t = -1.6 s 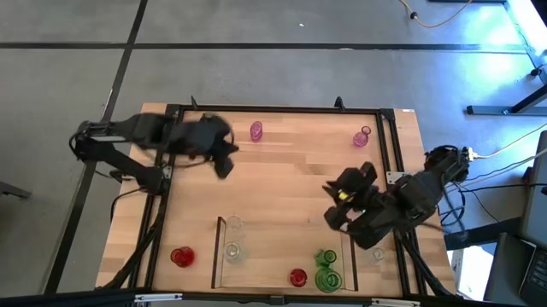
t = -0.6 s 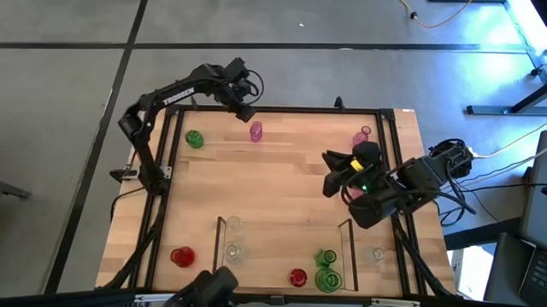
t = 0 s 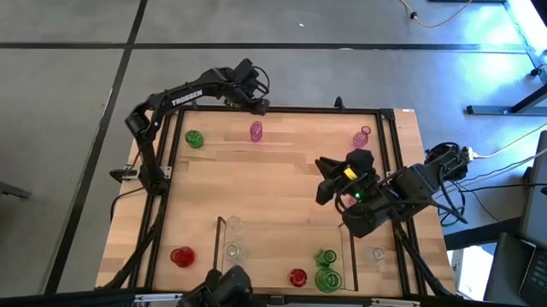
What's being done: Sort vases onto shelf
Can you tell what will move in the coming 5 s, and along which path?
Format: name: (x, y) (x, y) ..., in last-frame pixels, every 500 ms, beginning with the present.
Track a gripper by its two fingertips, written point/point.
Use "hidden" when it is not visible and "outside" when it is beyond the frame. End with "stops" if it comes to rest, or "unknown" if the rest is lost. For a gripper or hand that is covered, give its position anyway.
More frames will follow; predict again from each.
purple oval glass vase: (256, 131) (256, 131) (256, 131) (256, 131) (256, 131) (256, 131) (256, 131) (256, 131) (256, 132) (255, 136) (253, 144)
robot's left gripper: (255, 111)/(262, 113) (256, 113)/(263, 115) (255, 116)/(262, 119) (256, 117)/(262, 120) (262, 127)/(267, 130) (258, 127)/(265, 131) (261, 128)/(269, 131) (259, 126)/(267, 128) (258, 124)/(265, 126) (258, 131)/(265, 134) (257, 146)/(258, 146)
robot's right gripper: (318, 159)/(320, 158) (316, 167)/(319, 165) (316, 170)/(319, 168) (316, 170)/(318, 168) (315, 171)/(318, 169) (315, 171)/(317, 169) (313, 176)/(315, 174) (311, 180)/(314, 178) stops

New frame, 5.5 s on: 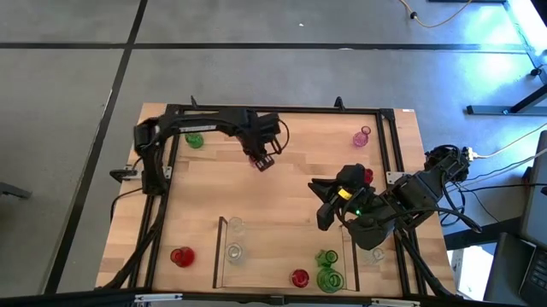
purple oval glass vase: (255, 157) (260, 200) (266, 225) (266, 250) (267, 275) (271, 266) (280, 269) (272, 266) hidden hidden hidden
robot's left gripper: (260, 159)/(261, 160) (257, 200)/(257, 201) (260, 225)/(259, 227) (246, 270)/(245, 271) (259, 275)/(259, 277) (265, 268)/(265, 270) (276, 274)/(276, 276) (269, 275)/(270, 276) (270, 275)/(271, 277) (269, 278)/(269, 279) (272, 272)/(273, 273)
robot's right gripper: (310, 182)/(312, 180) (315, 174)/(317, 172) (312, 170)/(315, 168) (336, 162)/(338, 159) (339, 163)/(342, 161) (342, 160)/(344, 158) (341, 163)/(344, 160) stops

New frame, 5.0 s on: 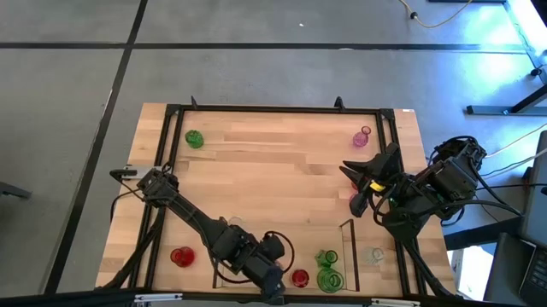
robot's left gripper: (272, 272)/(273, 273) (273, 273)/(273, 274) (275, 251)/(276, 253) (274, 227)/(274, 228) (271, 236)/(272, 237) (267, 237)/(267, 239) stops

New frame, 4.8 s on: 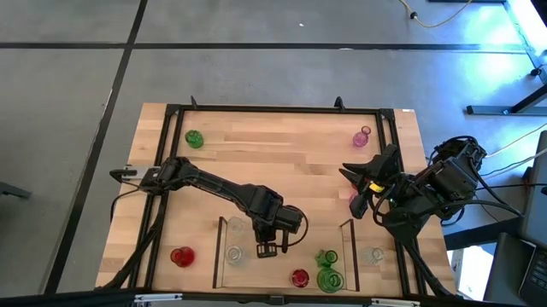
clear round glass vase: (373, 255) (373, 255) (373, 255) (373, 255) (373, 255) (373, 255) (373, 255) (373, 255) (371, 250) (365, 237) (342, 230)
robot's left gripper: (266, 235)/(267, 239) (267, 233)/(268, 241) (266, 231)/(267, 241) (268, 207)/(271, 216) (254, 183)/(259, 192) (240, 191)/(244, 202) (220, 178)/(222, 190) (218, 181)/(220, 193) (218, 181)/(220, 193) (219, 176)/(221, 188) (224, 180)/(227, 192)
robot's right gripper: (341, 168)/(343, 165) (341, 168)/(343, 165) (341, 168)/(343, 165) (341, 168)/(343, 165) (345, 197)/(346, 193) (374, 240)/(377, 238) (384, 252)/(387, 251) (380, 252)/(384, 251) (378, 257)/(378, 257) (392, 235)/(392, 235) (351, 222)/(351, 222)

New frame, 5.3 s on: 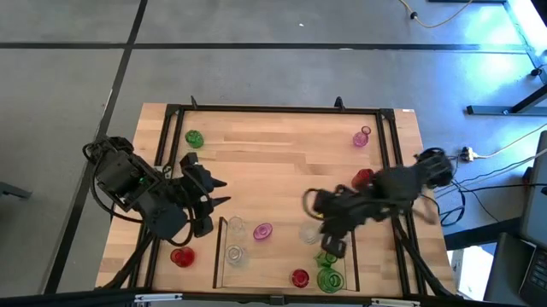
clear round glass vase: (313, 232) (291, 246) hidden (274, 229) (268, 226) (266, 224) (264, 222) (264, 222) hidden hidden (258, 226)
robot's left gripper: (227, 186)/(230, 198) (226, 186)/(229, 198) (225, 191)/(228, 203) (211, 216)/(211, 229) (247, 226)/(246, 238) (269, 218)/(270, 229) (267, 211)/(268, 226) (268, 207)/(270, 224) (273, 211)/(275, 227) (272, 215)/(273, 225) (263, 219)/(264, 227)
robot's right gripper: (321, 229)/(321, 229) (295, 244)/(295, 244) (292, 238)/(292, 238) (278, 228)/(278, 228) (280, 221)/(280, 221) (271, 215)/(271, 215) (272, 217)/(272, 217) (270, 218)/(270, 218) (269, 216)/(269, 216) (269, 216)/(270, 215) (273, 199)/(275, 193)

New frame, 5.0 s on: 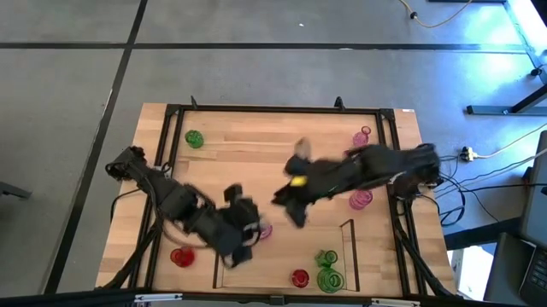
clear round glass vase: (258, 226) (238, 237) (242, 276) (252, 295) (257, 296) (272, 266) (295, 236) hidden hidden (303, 213) (303, 206)
robot's left gripper: (263, 219)/(264, 227) (249, 226)/(252, 234) (242, 269)/(245, 278) (257, 289)/(260, 296) (262, 290)/(266, 299) (275, 252)/(279, 260) (302, 226)/(305, 233) (317, 218)/(317, 226) (315, 216)/(314, 224) (307, 206)/(308, 214) (307, 200)/(308, 208)
robot's right gripper: (273, 199)/(275, 193) (288, 185)/(290, 179) (298, 191)/(299, 184) (304, 201)/(305, 194) (306, 202)/(306, 194) (315, 199)/(316, 191) (352, 185)/(352, 177) (367, 194)/(368, 186) (349, 216)/(351, 209) (316, 207)/(319, 202) (314, 205)/(318, 201)

